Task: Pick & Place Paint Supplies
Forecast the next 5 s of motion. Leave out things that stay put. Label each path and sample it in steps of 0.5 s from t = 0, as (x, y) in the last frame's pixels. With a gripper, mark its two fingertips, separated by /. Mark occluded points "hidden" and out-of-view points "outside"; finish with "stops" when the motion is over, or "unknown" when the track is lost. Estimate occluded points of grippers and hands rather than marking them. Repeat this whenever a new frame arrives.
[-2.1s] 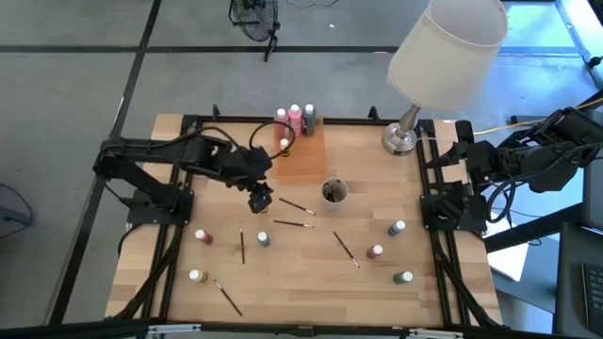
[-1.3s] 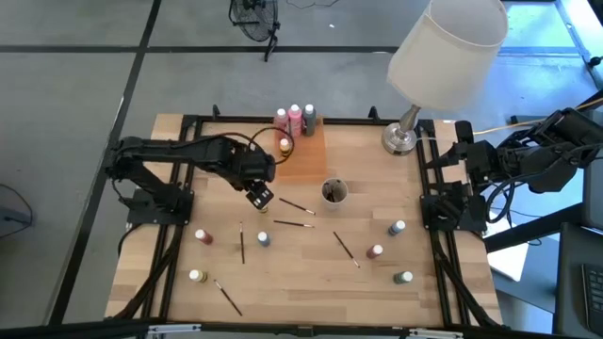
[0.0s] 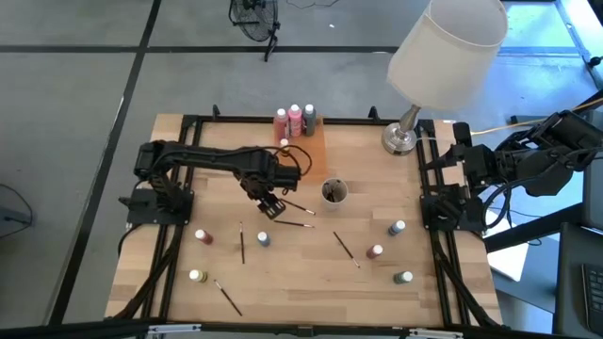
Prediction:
robot's right gripper: (420, 188)/(419, 170) (420, 188)/(418, 171) (420, 189)/(418, 171) (420, 189)/(418, 171) (419, 189)/(418, 171) (419, 187)/(418, 169) (419, 185)/(418, 167) (418, 184)/(418, 166) (415, 176)/(416, 158) (415, 177)/(415, 160) (410, 182)/(410, 164)

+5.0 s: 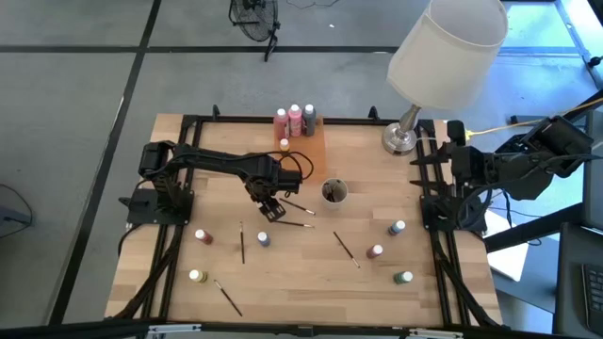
robot's left gripper: (259, 198)/(266, 208) (259, 198)/(266, 208) (258, 198)/(266, 208) (259, 199)/(266, 210) (260, 201)/(265, 208) (262, 199)/(265, 205) (257, 194)/(260, 200) (264, 172)/(267, 179) (266, 143)/(270, 149) (280, 152)/(282, 158) (285, 149)/(287, 156)

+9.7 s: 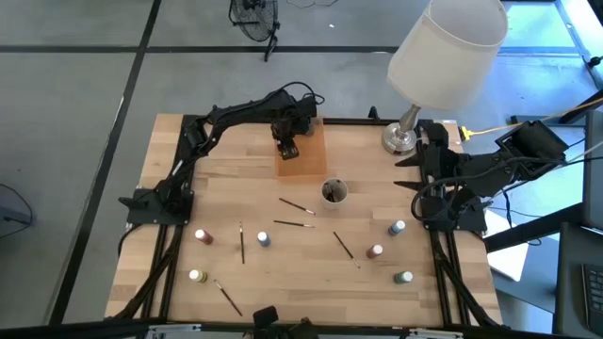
robot's left gripper: (281, 142)/(284, 150) (280, 139)/(283, 147) (278, 139)/(281, 147) (274, 137)/(276, 146) (265, 123)/(268, 132) (256, 129)/(262, 138) (249, 152)/(257, 159) (242, 190)/(250, 194) (229, 214)/(238, 216) (234, 220)/(243, 221) (235, 222)/(244, 223)
robot's right gripper: (394, 183)/(395, 166) (395, 185)/(395, 168) (394, 185)/(395, 168) (394, 185)/(395, 168) (395, 185)/(395, 168) (395, 185)/(395, 168) (395, 185)/(395, 168) (396, 191)/(395, 174) (397, 203)/(393, 186) (390, 211)/(386, 194) (386, 214)/(382, 197)

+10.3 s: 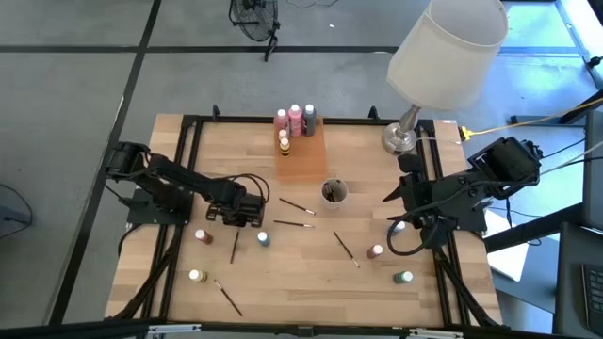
thin black paintbrush: (236, 243) (241, 235) (233, 223) (236, 181) (260, 170) (290, 166) (319, 163) (320, 163) (320, 163) (378, 161) (415, 150)
robot's left gripper: (239, 223)/(239, 223) (246, 217)/(246, 217) (240, 203)/(240, 203) (253, 149)/(253, 149) (295, 116)/(295, 116) (319, 151)/(319, 151) (319, 156)/(319, 156) (318, 158)/(318, 158) (320, 150)/(319, 155) (300, 113)/(303, 128) (293, 115)/(296, 129)
robot's right gripper: (388, 219)/(384, 202) (388, 219)/(384, 202) (389, 221)/(384, 204) (378, 213)/(374, 195) (354, 187)/(354, 166) (328, 170)/(329, 150) (313, 173)/(313, 153) (313, 160)/(313, 157) (314, 162)/(314, 160) (377, 154)/(377, 153) (414, 139)/(414, 138)

